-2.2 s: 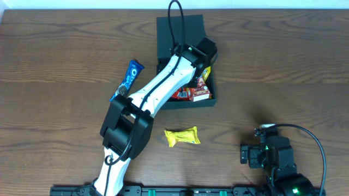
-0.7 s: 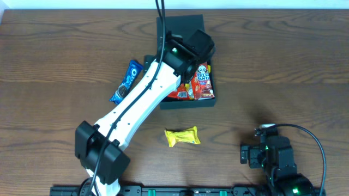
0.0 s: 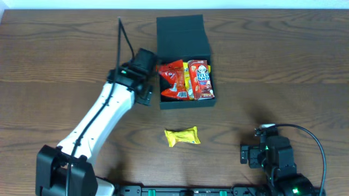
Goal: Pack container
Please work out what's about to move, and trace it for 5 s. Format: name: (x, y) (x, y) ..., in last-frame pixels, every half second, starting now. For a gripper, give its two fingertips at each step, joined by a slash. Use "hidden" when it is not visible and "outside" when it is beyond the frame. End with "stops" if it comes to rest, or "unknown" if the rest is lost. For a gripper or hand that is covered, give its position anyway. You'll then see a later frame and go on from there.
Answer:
blue Oreo pack: hidden (127, 83) (128, 84) (128, 84) (128, 84) (129, 84) (131, 85) (133, 86) (141, 89) (169, 79) (183, 81)
robot's left gripper: (115, 84)/(139, 94) (111, 76)/(133, 88) (113, 76)/(134, 87) (116, 77)/(134, 85) (120, 79)/(132, 84) (125, 82)/(131, 84) (126, 83)/(131, 85) (129, 85)/(133, 86) (137, 87)/(142, 88) (166, 70)/(170, 70) (178, 75)/(183, 74)

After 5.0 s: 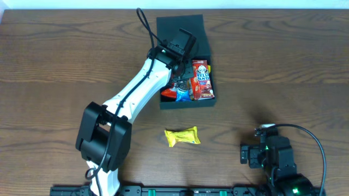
robot's left gripper: (178, 75)/(183, 74) (178, 78)/(185, 76) (170, 82)/(193, 77) (165, 73)/(191, 70) (160, 113)/(187, 117) (167, 124)/(182, 147) (185, 116)/(189, 141) (181, 118)/(184, 142) (184, 123)/(188, 147) (183, 124)/(187, 147) (182, 128)/(185, 142)

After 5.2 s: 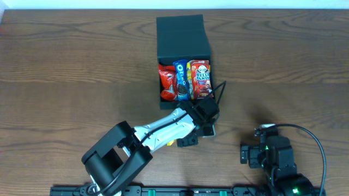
small yellow snack packet: (182, 137) (182, 137) (182, 136) (187, 131) (198, 103) (187, 92) (179, 84) (177, 81) stops
robot's left gripper: (183, 129)/(184, 141) (183, 133)/(184, 137) (183, 133)/(184, 137) (188, 126)/(190, 130) (196, 94)/(197, 95) (175, 71)/(177, 71) (174, 77)/(178, 77) (164, 76)/(178, 76) (158, 73)/(182, 74) (148, 67)/(174, 69) (151, 74)/(175, 77)

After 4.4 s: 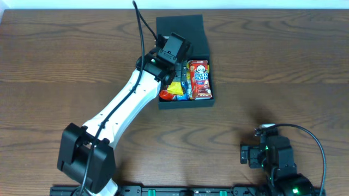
robot's left gripper: (150, 67)/(176, 69) (151, 74)/(175, 77) (150, 74)/(174, 78) (139, 64)/(167, 67) (134, 69)/(162, 76) (135, 72)/(163, 81) (127, 73)/(156, 81) (109, 74)/(140, 77) (110, 74)/(140, 78) (113, 74)/(143, 78) (116, 69)/(145, 74)
robot's right gripper: (242, 143)/(269, 141) (242, 143)/(269, 141) (242, 143)/(269, 141) (242, 143)/(269, 141) (242, 143)/(269, 141) (236, 135)/(261, 136) (235, 129)/(261, 129) (242, 112)/(271, 111) (222, 118)/(246, 119) (223, 107)/(248, 109) (218, 95)/(244, 97)

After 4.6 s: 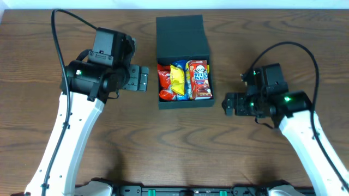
robot's left gripper: (115, 72)/(144, 77) (116, 69)/(145, 75) (117, 69)/(146, 75) (121, 66)/(147, 68) (126, 59)/(151, 61) (122, 32)/(139, 26) (141, 27)/(148, 13) (147, 35)/(154, 18) (152, 45)/(160, 28) (153, 42)/(161, 26) (163, 36)/(168, 26)
robot's right gripper: (223, 104)/(249, 106) (216, 93)/(241, 93) (215, 95)/(240, 96) (214, 91)/(239, 92) (211, 90)/(235, 90) (206, 93)/(230, 92) (211, 95)/(235, 94) stops

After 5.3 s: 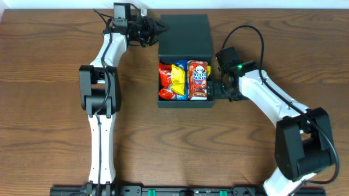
small yellow snack packet: (178, 79) (178, 79) (179, 79) (179, 79) (180, 80) (182, 81) (184, 84) (185, 85) hidden hidden hidden
dark box with hinged lid: (185, 62) (186, 63) (187, 63) (187, 61) (190, 57) (192, 59) (192, 66) (193, 78) (194, 87) stops
robot's left gripper: (164, 34)/(167, 28) (166, 31)/(169, 25) (170, 34)/(175, 22) (169, 36)/(175, 27) (172, 34)/(179, 26) (165, 37)/(178, 32) (169, 51)/(182, 46) (162, 49)/(179, 48) (167, 57)/(184, 57) (143, 66)/(167, 70) (110, 87)/(140, 90)
robot's right gripper: (211, 96)/(236, 96) (211, 96)/(236, 95) (211, 94)/(235, 94) (210, 93)/(235, 93) (210, 92)/(235, 92) (209, 90)/(234, 90) (210, 87)/(235, 87) (211, 82)/(238, 82) (224, 88)/(255, 88) (224, 93)/(254, 93) (204, 93)/(232, 90)

